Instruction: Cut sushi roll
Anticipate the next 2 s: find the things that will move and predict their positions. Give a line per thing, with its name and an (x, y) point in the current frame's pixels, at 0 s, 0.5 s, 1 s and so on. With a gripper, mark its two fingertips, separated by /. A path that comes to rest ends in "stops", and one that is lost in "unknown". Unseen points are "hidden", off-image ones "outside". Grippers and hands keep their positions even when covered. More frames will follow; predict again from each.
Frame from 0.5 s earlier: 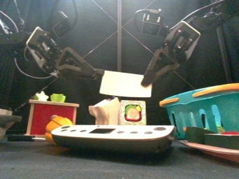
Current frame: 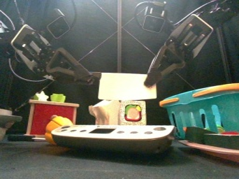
toy cleaver with white blade: (126, 86) (127, 91) (128, 97) (128, 104) (128, 110)
left gripper: (92, 82)/(98, 78) (92, 88)/(97, 83) (92, 94)/(97, 90) (92, 100)/(97, 96) (92, 107)/(97, 103)
right gripper: (148, 86)/(146, 83) (148, 91)/(147, 88) (149, 97)/(147, 94) (149, 104)/(147, 101) (150, 111)/(148, 107)

